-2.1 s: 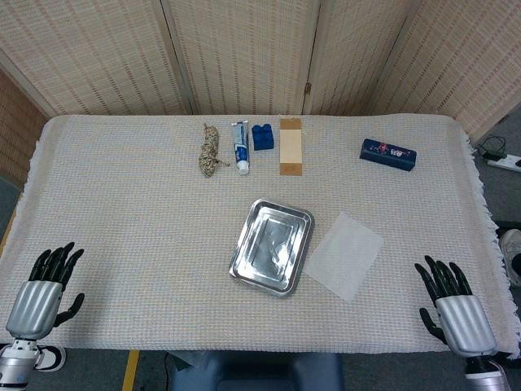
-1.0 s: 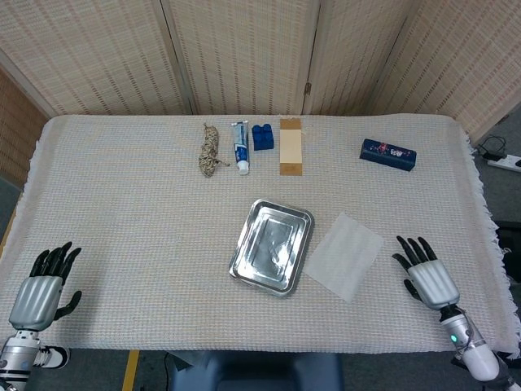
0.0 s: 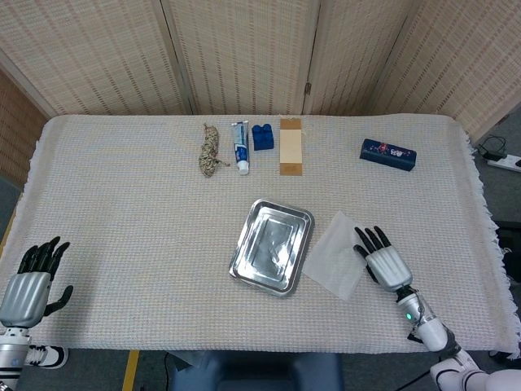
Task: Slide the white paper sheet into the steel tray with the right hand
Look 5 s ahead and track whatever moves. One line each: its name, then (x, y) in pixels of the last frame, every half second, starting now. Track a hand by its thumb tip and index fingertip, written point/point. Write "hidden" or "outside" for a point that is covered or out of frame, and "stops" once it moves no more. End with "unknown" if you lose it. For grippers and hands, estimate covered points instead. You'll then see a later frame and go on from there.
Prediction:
white paper sheet: (343, 256) (343, 266) (342, 261) (324, 247) (302, 245) (292, 251) (292, 255) (283, 253) (277, 249) (271, 248) (269, 248)
right robot hand: (367, 266)/(354, 248) (369, 275)/(360, 256) (369, 266)/(364, 254) (345, 251)/(339, 239) (324, 248)/(317, 236) (318, 253)/(313, 242) (318, 257)/(313, 247) (310, 255)/(304, 245) (304, 252)/(298, 241) (300, 248)/(293, 239) (297, 248)/(290, 239)

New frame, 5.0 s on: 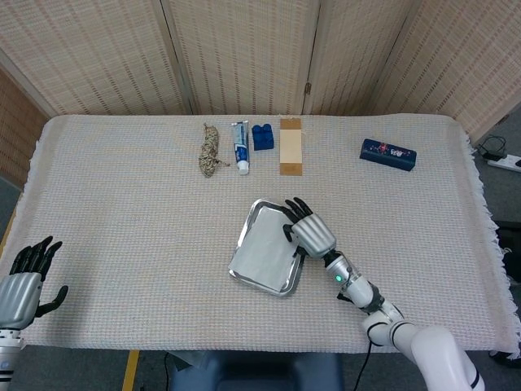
right robot hand: (297, 248)/(290, 239) (299, 248)/(291, 240) (300, 247)/(282, 224) (301, 245)/(273, 209) (303, 244)/(275, 211) (309, 250)/(281, 215) (310, 263)/(281, 228) (322, 269)/(300, 243) (320, 269)/(299, 246) (317, 265)/(296, 240) (347, 272)/(330, 240)

